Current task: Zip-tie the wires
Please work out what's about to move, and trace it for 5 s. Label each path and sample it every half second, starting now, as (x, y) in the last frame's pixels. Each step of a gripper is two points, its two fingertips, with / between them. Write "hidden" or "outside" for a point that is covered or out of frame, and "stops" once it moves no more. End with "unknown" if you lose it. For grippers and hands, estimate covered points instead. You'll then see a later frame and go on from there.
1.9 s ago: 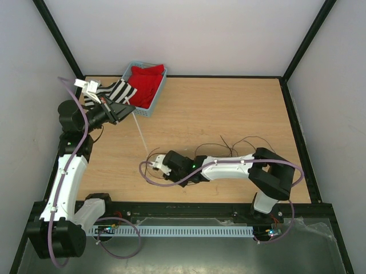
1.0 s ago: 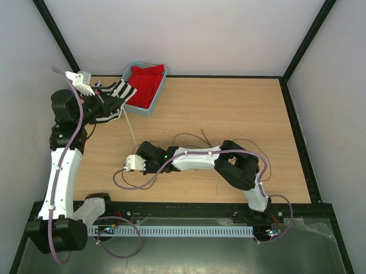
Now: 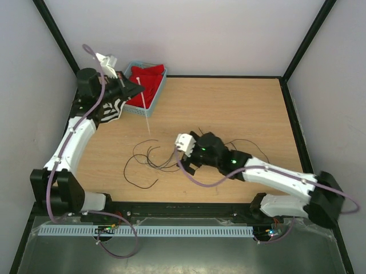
white zip tie: (145, 106) (158, 112) (162, 123) (165, 137) (165, 141) (167, 145) (168, 147) (169, 150) (169, 151) stops
robot's left gripper: (144, 87)/(144, 87) (160, 95)/(160, 95) (168, 102)/(168, 102) (165, 123)/(166, 123) (166, 128)/(166, 128) (170, 134)/(170, 134) (172, 138)/(172, 138) (171, 144)/(172, 144) (172, 145)/(172, 145) stops
robot's right gripper: (180, 164)/(187, 145) (192, 164)/(204, 147) (192, 166)/(203, 149) (189, 169)/(199, 150) (182, 176)/(186, 154) (184, 180)/(183, 160) (186, 181)/(184, 163) (186, 182)/(182, 166) (181, 179)/(177, 164) (176, 169)/(173, 154) (172, 161)/(171, 146)

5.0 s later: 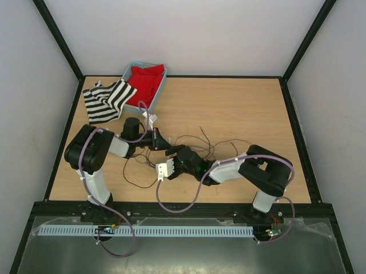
robot's right gripper: (172, 162)/(171, 147) (169, 158)/(170, 142) (177, 165)/(176, 148) (173, 164)/(170, 148) (170, 161)/(167, 146) (166, 167)/(162, 152) (165, 169)/(161, 154) (164, 169)/(160, 157) (162, 173)/(157, 162) (162, 173)/(162, 173) (161, 169)/(161, 169)

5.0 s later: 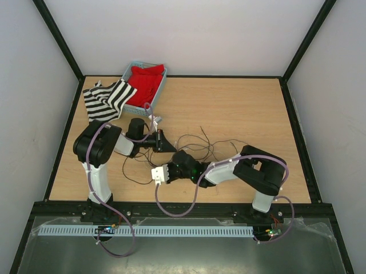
white zip tie: (174, 156) (172, 156) (170, 157) (171, 158) (171, 159) (172, 162) (173, 165) (174, 167) stops
robot's left gripper: (176, 150)/(176, 150) (176, 149)/(176, 149) (172, 149)/(172, 149) (172, 151)/(172, 151) (171, 150)/(171, 150) (171, 153)/(171, 153) stops
robot's right gripper: (161, 169)/(161, 169) (165, 172)/(165, 172) (170, 169)/(170, 169) (170, 168)/(170, 168) (170, 169)/(170, 169) (171, 171)/(171, 171) (172, 173)/(172, 173) (173, 175)/(173, 175) stops

